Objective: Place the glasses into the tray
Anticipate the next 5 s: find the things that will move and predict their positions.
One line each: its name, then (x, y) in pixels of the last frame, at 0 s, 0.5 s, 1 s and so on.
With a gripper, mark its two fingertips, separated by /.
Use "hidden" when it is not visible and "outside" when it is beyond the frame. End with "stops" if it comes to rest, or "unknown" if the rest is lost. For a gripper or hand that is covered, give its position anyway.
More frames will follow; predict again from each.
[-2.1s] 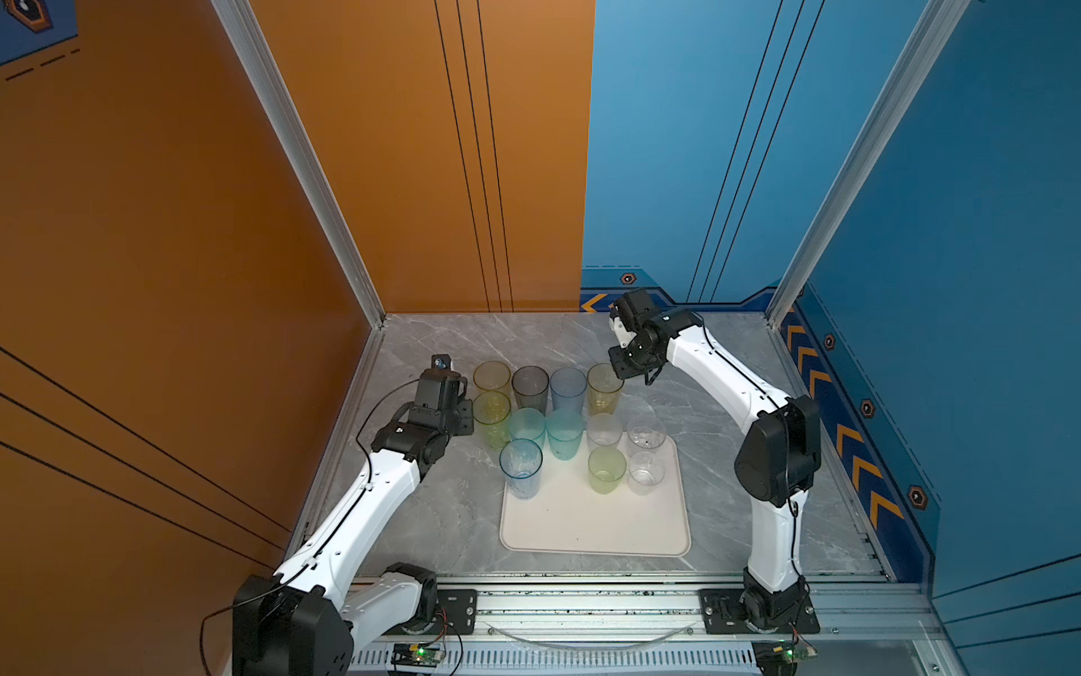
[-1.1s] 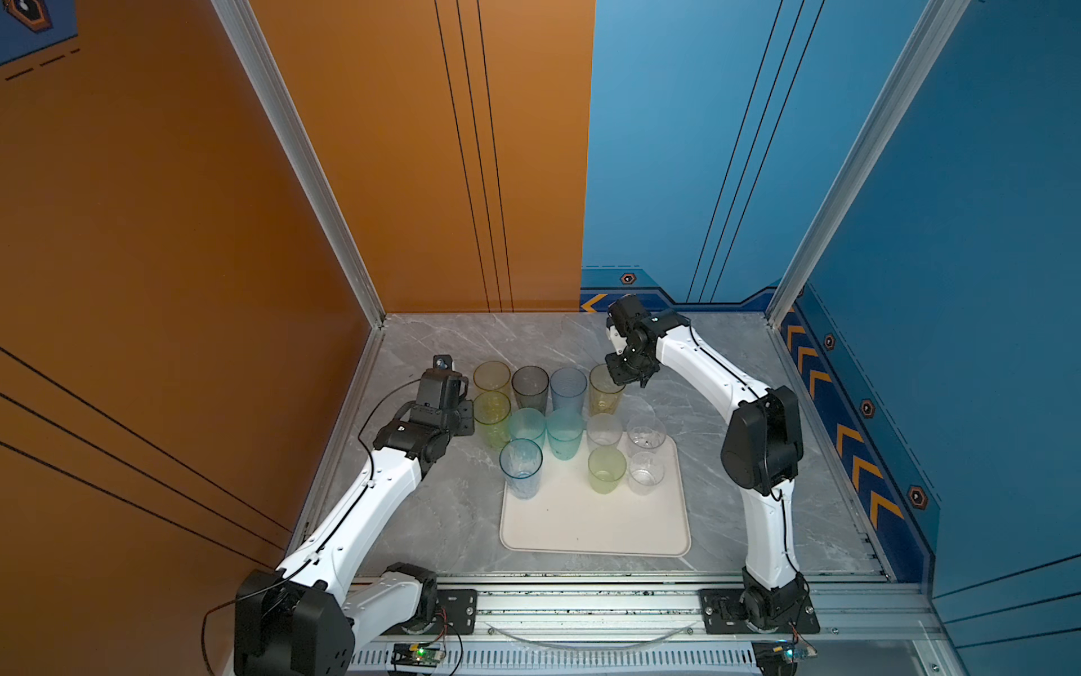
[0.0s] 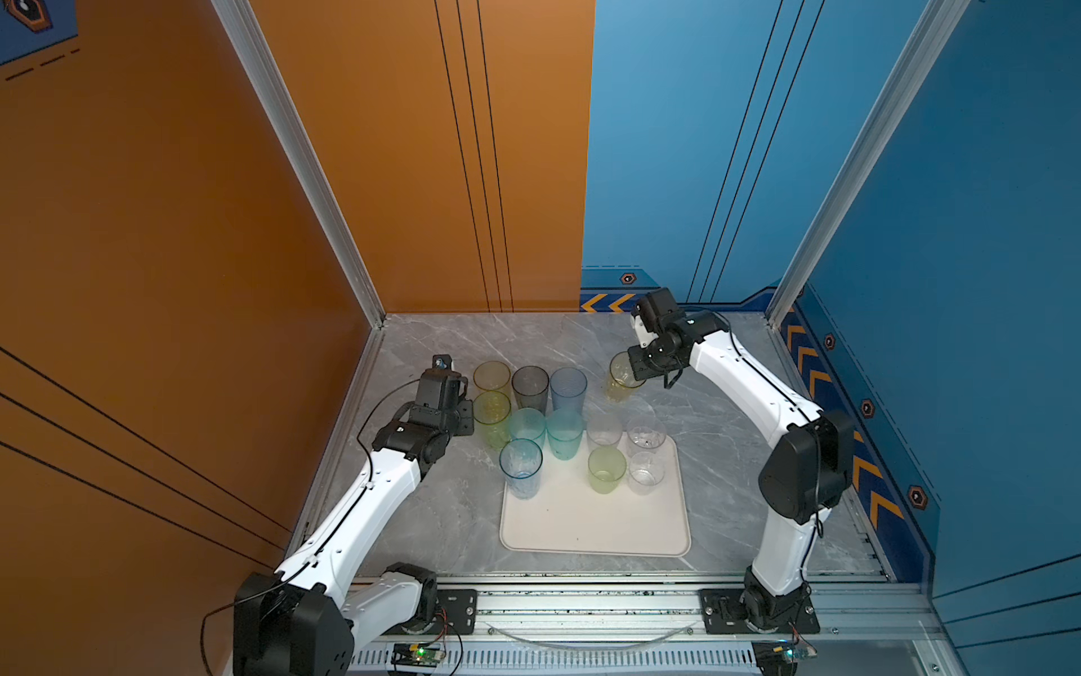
yellow glass: (625, 375) (647, 367) (600, 426) (586, 441) (571, 457) stops
robot's right gripper: (643, 368)/(644, 367) (670, 360)/(671, 360) (620, 409)/(621, 409) (591, 435)/(591, 434) (582, 442)/(582, 442) (573, 441)/(573, 440) (574, 443)/(574, 443) (575, 445)/(576, 444) (575, 446)/(579, 440) (576, 443)/(585, 432) (588, 428)/(601, 414)

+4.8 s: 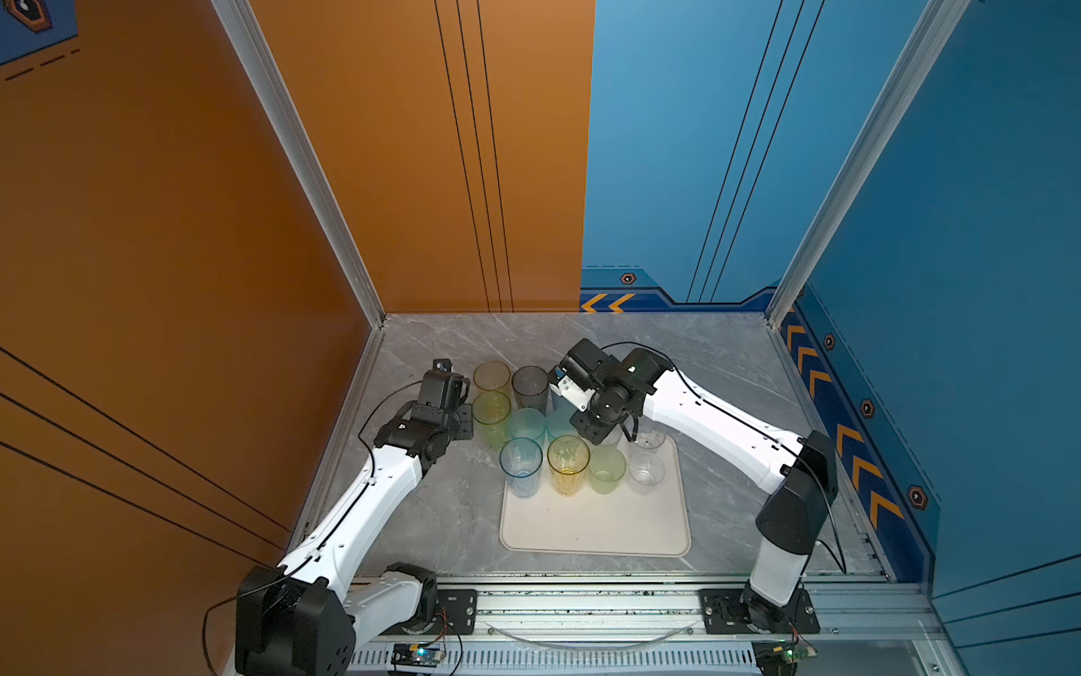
robot's left gripper: (447, 415)/(458, 414) (447, 417)/(458, 416) (446, 417)/(457, 416) (449, 414)/(459, 413) (459, 407)/(471, 407) (466, 408)/(476, 407) (470, 409)/(478, 409) (476, 409)/(478, 409) (473, 414)/(475, 415) (453, 414)/(455, 414) (451, 390)/(454, 390)
robot's right gripper: (583, 432)/(595, 419) (587, 423)/(601, 409) (587, 421)/(600, 407) (609, 400)/(626, 389) (624, 401)/(642, 393) (626, 399)/(643, 392) (626, 399)/(643, 393) (626, 399)/(643, 393) (625, 401)/(642, 395) (628, 410)/(645, 405) (674, 395)/(693, 395)

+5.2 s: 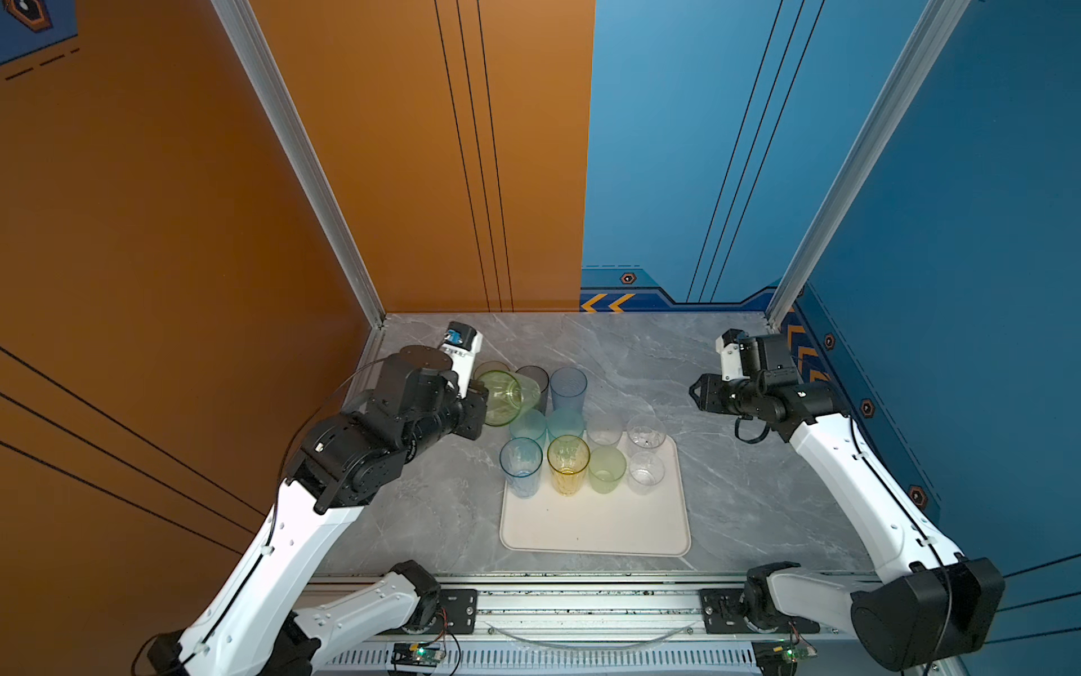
tall green glass: (503, 397) (592, 447) (666, 493) (671, 502) (676, 511) stops
robot's left gripper: (482, 386)/(484, 387) (611, 420)/(613, 422) (663, 470)/(664, 472) (672, 481)/(673, 483) (675, 489)/(676, 491) stops

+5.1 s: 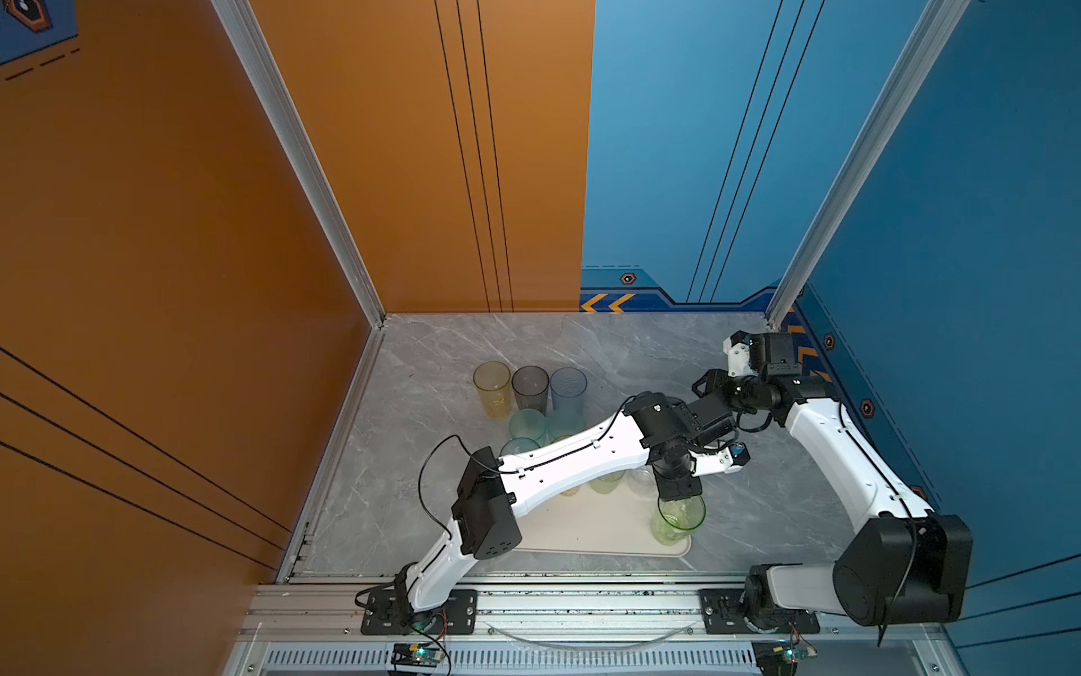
robot's left gripper: (681, 482)/(683, 490) (640, 428)/(644, 434) (492, 377)/(500, 379) (458, 389)/(467, 390) (458, 390)/(466, 390) (456, 390)/(465, 390) stops
robot's right gripper: (695, 388)/(713, 393) (695, 390)/(712, 394) (685, 377)/(703, 380) (633, 363)/(647, 362) (595, 369)/(605, 366) (585, 373)/(595, 370) (580, 379)/(590, 376) stops

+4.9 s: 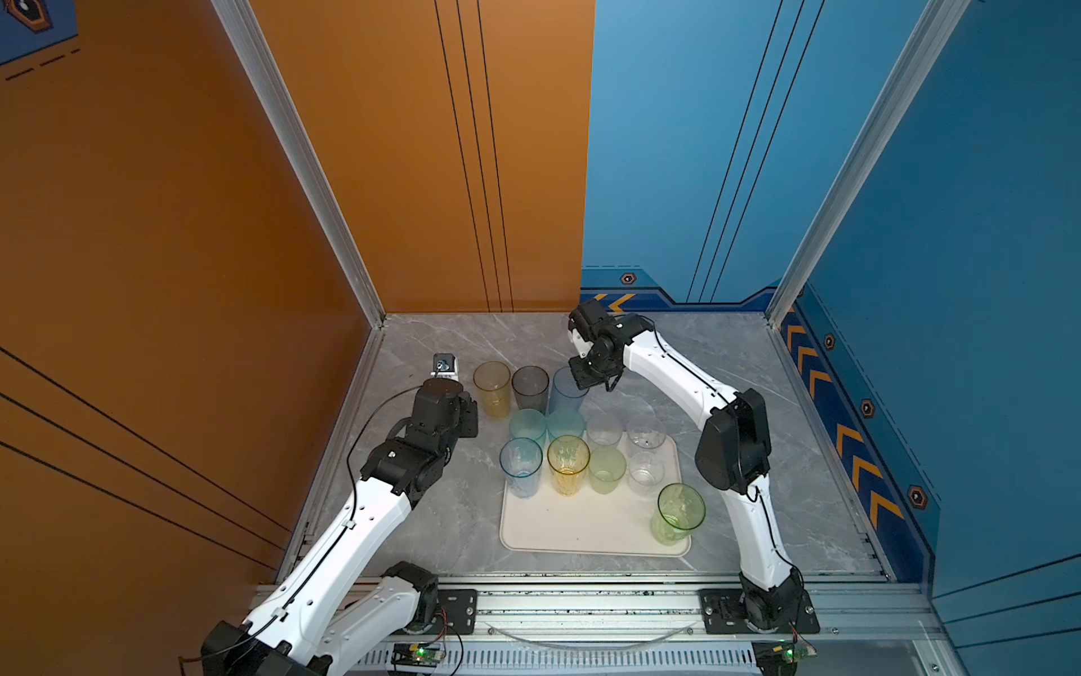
tall blue glass: (569, 390) (595, 379) (624, 402) (634, 451) (623, 508) stops
robot's left gripper: (453, 398)/(462, 398) (461, 400)/(469, 401) (471, 396)/(480, 396) (476, 390)/(486, 391) (478, 389)/(488, 390) (482, 391)/(492, 392) (484, 388)/(494, 390) stops
robot's right gripper: (585, 380)/(585, 379) (614, 367)/(614, 367) (664, 367)/(665, 367) (646, 453)/(646, 452) (633, 487)/(634, 486) (631, 489)/(632, 489) (636, 485)/(637, 484) stops

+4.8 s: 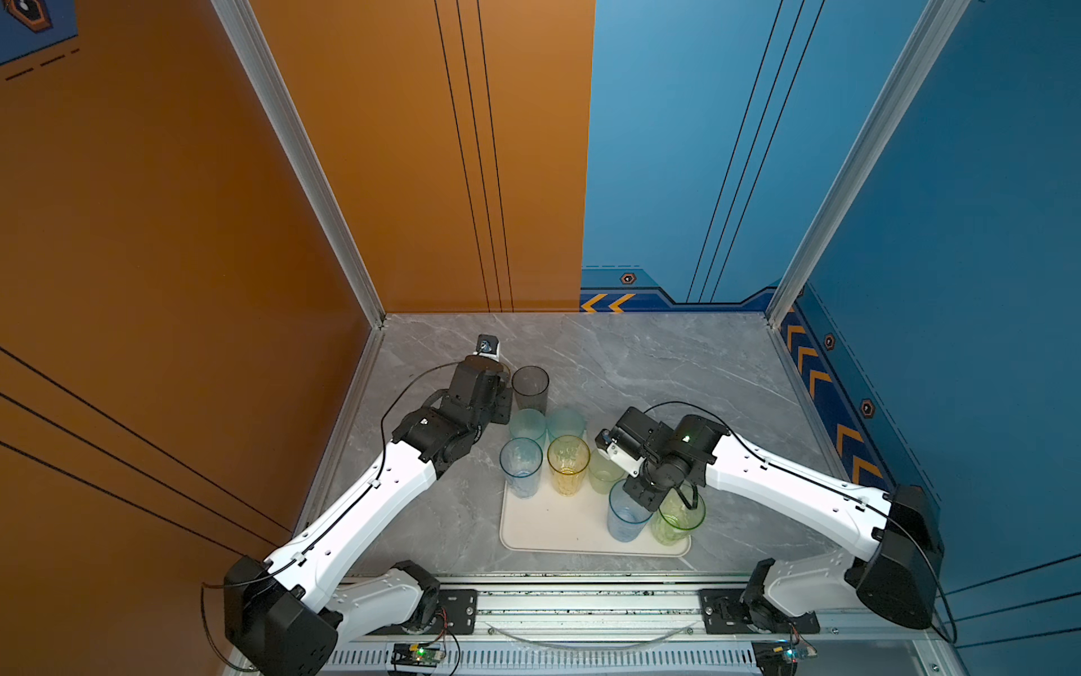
robot's left gripper: (489, 384)/(501, 386) (489, 385)/(501, 387) (487, 387)/(497, 388) (472, 387)/(482, 388) (453, 383)/(463, 384) (442, 377)/(451, 377) (451, 377)/(459, 377) (465, 369)/(473, 369) (473, 371)/(480, 371) stops
robot's right gripper: (639, 490)/(642, 485) (637, 493)/(642, 485) (636, 491)/(646, 476) (639, 463)/(657, 444) (649, 411)/(672, 402) (645, 385)/(668, 379) (640, 380)/(663, 376) stops

